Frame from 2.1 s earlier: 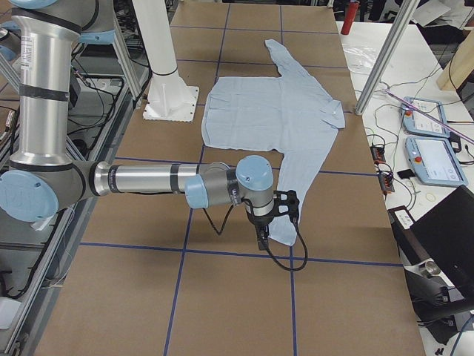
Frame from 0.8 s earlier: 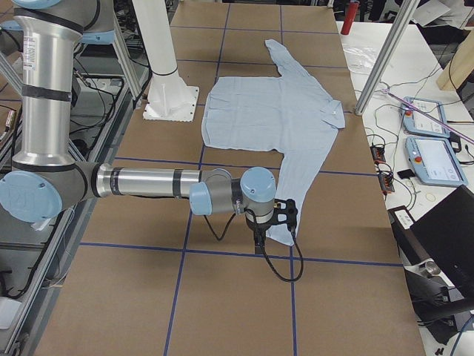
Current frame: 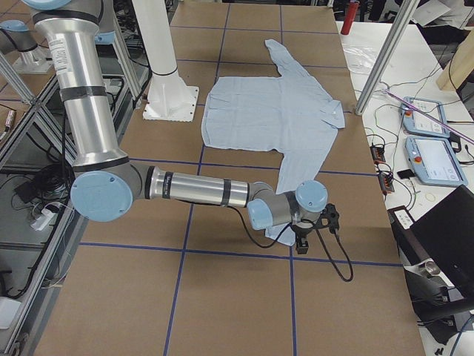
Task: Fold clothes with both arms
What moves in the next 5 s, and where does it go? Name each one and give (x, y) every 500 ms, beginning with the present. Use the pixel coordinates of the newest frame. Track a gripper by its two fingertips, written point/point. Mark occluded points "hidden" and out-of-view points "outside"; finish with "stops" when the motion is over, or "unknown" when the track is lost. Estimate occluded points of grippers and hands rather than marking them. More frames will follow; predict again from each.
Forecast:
light blue shirt: (276, 125) (276, 125) (276, 125) (276, 125) (276, 124) (276, 124) (275, 122) (273, 118) (272, 114) stops
robot's right gripper: (296, 223)/(299, 246) (296, 222)/(299, 242) (291, 231)/(293, 248) (290, 231)/(292, 247) (290, 236)/(291, 243) (292, 236)/(292, 236) (297, 204)/(297, 205) (296, 147)/(296, 147) (300, 102)/(300, 102) (296, 84)/(296, 84) (296, 82)/(295, 84)

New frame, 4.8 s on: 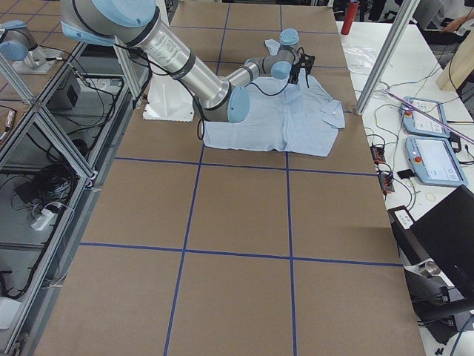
robot's left gripper: outside outside (264, 21)/(261, 24) (269, 33)/(269, 37) (267, 39)/(267, 43) (266, 41)/(267, 44) (266, 42)/(266, 44) (267, 42)/(267, 42) (271, 54)/(271, 54) (280, 75)/(280, 75) (286, 95)/(286, 95)
robot's right gripper: (295, 83)/(295, 83) (297, 75)/(293, 85) (283, 78)/(275, 92) (276, 89)/(268, 104) (276, 92)/(268, 107) (276, 91)/(267, 106) (276, 91)/(267, 106) (275, 90)/(267, 105) (273, 94)/(264, 109) (276, 107)/(269, 123) (279, 113)/(272, 130)

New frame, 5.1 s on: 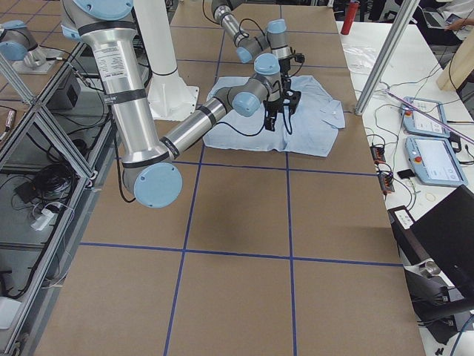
robot's left gripper: (286, 97)/(286, 97) (287, 105)/(287, 105) (283, 108)/(284, 109) (276, 103)/(279, 105) (261, 83)/(264, 85) (256, 71)/(259, 72) (257, 70)/(260, 70) (257, 68)/(259, 69) (256, 67)/(259, 68) (256, 66)/(259, 67) (249, 65)/(252, 67)
robot's right gripper: (280, 113)/(273, 130) (281, 114)/(274, 131) (282, 118)/(275, 135) (274, 118)/(266, 134) (240, 122)/(230, 135) (220, 130)/(209, 140) (214, 140)/(204, 149) (213, 141)/(204, 149) (213, 141)/(204, 149) (209, 144)/(208, 145) (209, 139)/(209, 140)

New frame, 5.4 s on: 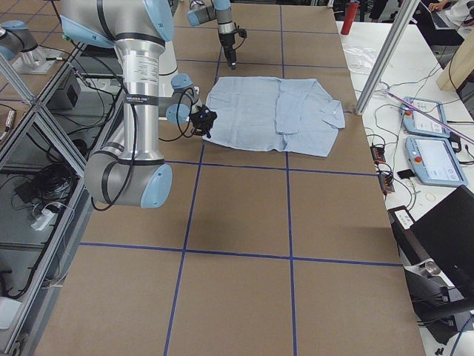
light blue shirt: (271, 116) (271, 116) (271, 116) (271, 116) (271, 116) (271, 116) (274, 114) (282, 114) (292, 115) (302, 116) (303, 116)
robot's left gripper: (228, 68)/(231, 70) (219, 72)/(222, 75) (219, 74)/(221, 78) (219, 77)/(221, 80) (220, 80)/(221, 82) (221, 80)/(221, 80) (227, 69)/(227, 69) (261, 60)/(261, 60) (291, 61)/(291, 61) (309, 67)/(309, 67) (314, 73)/(314, 73)
robot's right gripper: (209, 137)/(209, 137) (209, 139)/(209, 139) (208, 142)/(208, 142) (207, 143)/(207, 143) (207, 143)/(207, 143) (207, 143)/(207, 143) (212, 129)/(212, 129) (244, 113)/(244, 113) (287, 121)/(287, 121) (319, 132)/(319, 132) (330, 142)/(330, 142)

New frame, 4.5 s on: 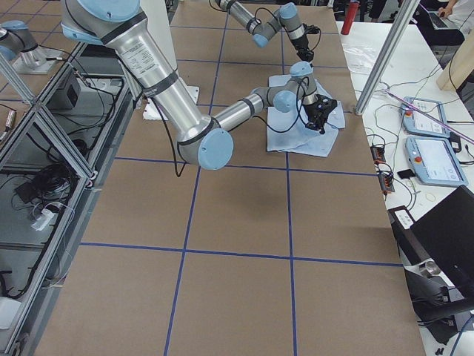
light blue shirt: (302, 116) (303, 116) (303, 116) (303, 116) (303, 116) (303, 116) (303, 116) (299, 117) (288, 120) (244, 128) (241, 129)
robot's left gripper: (309, 67)/(309, 67) (314, 74)/(315, 74) (315, 77)/(315, 77) (312, 74)/(316, 76) (310, 71)/(314, 73) (309, 70)/(313, 72) (309, 70)/(313, 72) (309, 71)/(313, 72) (309, 70)/(313, 72) (294, 74)/(298, 74) (271, 77)/(275, 78)
robot's right gripper: (321, 133)/(321, 133) (329, 143)/(329, 143) (326, 146)/(326, 146) (325, 141)/(318, 148) (295, 141)/(283, 153) (282, 142)/(270, 154) (278, 145)/(268, 155) (273, 146)/(272, 146) (245, 133)/(245, 134) (190, 115)/(189, 115) (188, 102)/(179, 107)

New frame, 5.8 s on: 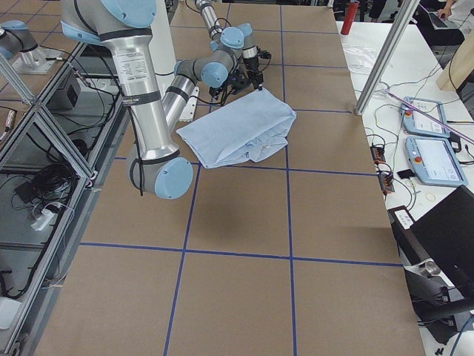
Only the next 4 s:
light blue shirt: (240, 130) (240, 130) (253, 123) (267, 116) (271, 114) stops
robot's left gripper: (256, 89)/(261, 90) (258, 91)/(261, 92) (278, 85)/(278, 85) (311, 86)/(311, 86) (310, 83)/(313, 84) (302, 79)/(306, 80) (302, 77)/(306, 78) (303, 75)/(307, 76) (304, 72)/(308, 72)
robot's right gripper: (231, 90)/(216, 99) (234, 90)/(218, 99) (235, 91)/(220, 100) (234, 91)/(220, 101) (236, 96)/(224, 107) (227, 113)/(223, 123) (235, 123)/(235, 132) (251, 130)/(253, 138) (250, 132)/(250, 142)

